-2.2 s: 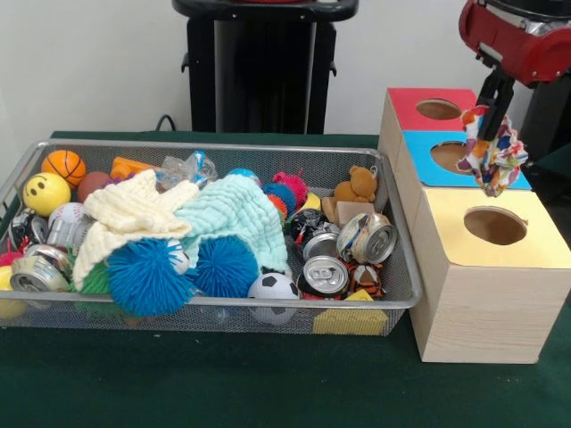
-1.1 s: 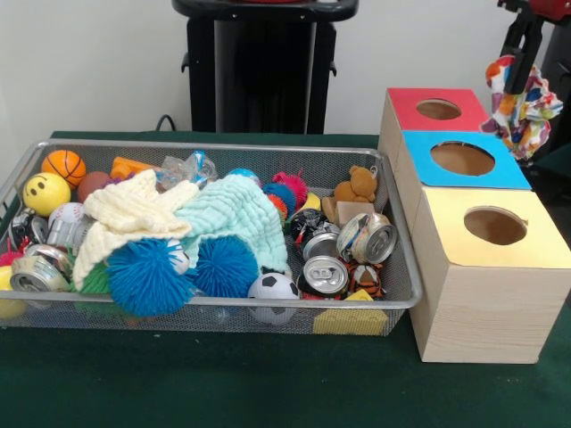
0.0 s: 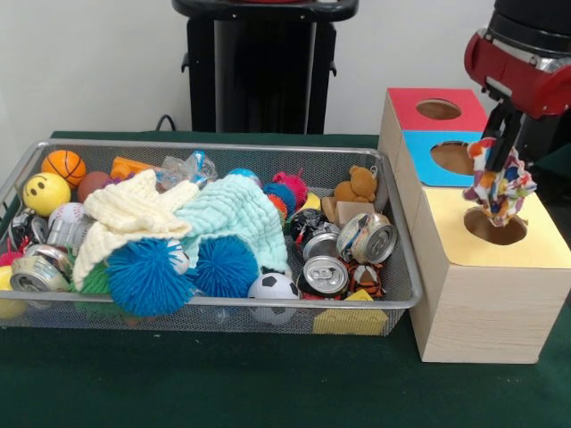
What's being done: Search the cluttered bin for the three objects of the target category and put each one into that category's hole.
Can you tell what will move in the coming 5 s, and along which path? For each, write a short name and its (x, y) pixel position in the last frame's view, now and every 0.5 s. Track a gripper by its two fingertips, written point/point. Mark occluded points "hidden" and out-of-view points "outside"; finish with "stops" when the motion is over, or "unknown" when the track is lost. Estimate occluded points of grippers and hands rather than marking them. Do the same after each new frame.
crumpled multicolored cloth: (500, 181) (504, 197) (518, 209) (521, 218) (522, 225) (512, 219) (493, 201) (483, 192) (482, 199) (490, 206) (502, 208)
gripper: (481, 159)/(481, 159) (485, 176)/(485, 176) (509, 191)/(509, 191) (516, 206)/(516, 206) (520, 217)/(520, 217) (508, 212)/(508, 212) (479, 188)/(479, 188) (465, 171)/(465, 171) (466, 179)/(466, 179) (472, 189)/(472, 189) (487, 191)/(487, 191)

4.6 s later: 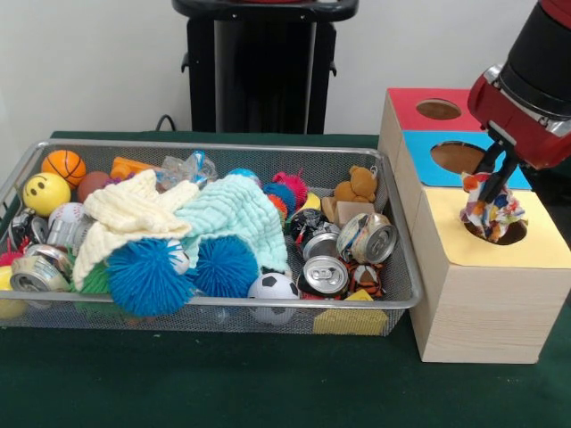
crumpled multicolored cloth: (492, 207) (505, 209) (539, 232) (560, 253) (556, 261) (562, 252) hidden hidden hidden (551, 124) (542, 125)
gripper: (473, 189)/(473, 189) (492, 191)/(492, 191) (547, 229)/(547, 229) outside outside outside outside outside outside (555, 104)/(555, 104) (534, 100)/(534, 100)

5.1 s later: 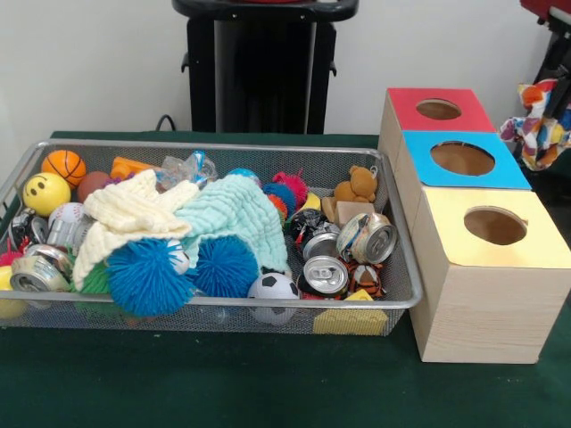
crumpled multicolored cloth: (541, 126) (547, 152) (525, 176) (497, 186) (476, 200) (477, 209) (501, 203) (509, 202) (497, 205) (486, 221) (477, 227)
gripper: (535, 104)/(535, 104) (543, 128)/(543, 128) (517, 151)/(517, 151) (478, 165)/(478, 165) (462, 180)/(462, 180) (461, 190)/(461, 190) (486, 186)/(486, 186) (498, 183)/(498, 183) (485, 185)/(485, 185) (472, 204)/(472, 204) (462, 211)/(462, 211)

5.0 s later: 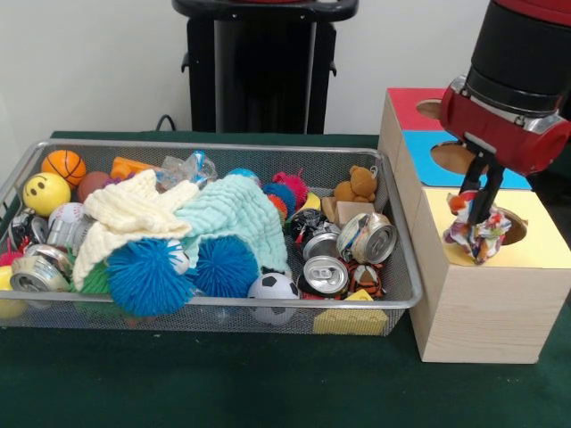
crumpled multicolored cloth: (477, 227) (490, 224) (496, 221) (495, 221) (493, 219) (494, 222) (494, 228) hidden hidden hidden hidden
gripper: (462, 211)/(462, 211) (483, 209)/(483, 209) (483, 207)/(483, 207) (477, 208)/(477, 208) (478, 204)/(478, 204) (479, 206)/(479, 206) (481, 214)/(481, 214) (471, 250)/(471, 250) (479, 265)/(479, 265) (490, 267)/(490, 267) (491, 276)/(470, 263)

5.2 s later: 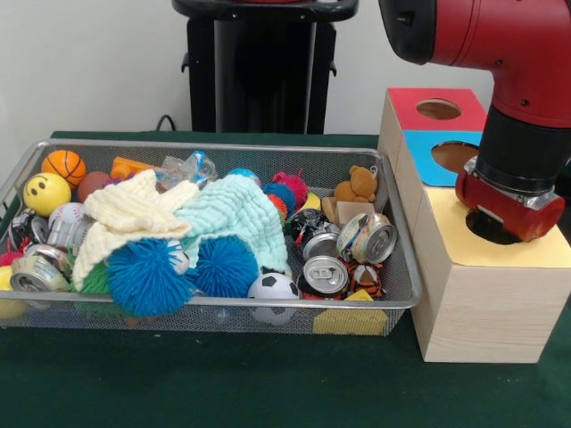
crumpled multicolored cloth: hidden hidden hidden hidden hidden (488, 259) (495, 235) hidden (485, 259) stops
gripper: (491, 276)/(470, 263) (484, 272)/(476, 266) (480, 270)/(479, 269) (480, 270)/(479, 269) (482, 265)/(481, 264) (485, 255)/(483, 254) (501, 229)/(501, 229) (501, 225)/(501, 225) (511, 235)/(479, 216) (519, 237)/(485, 218) (525, 238)/(489, 219)

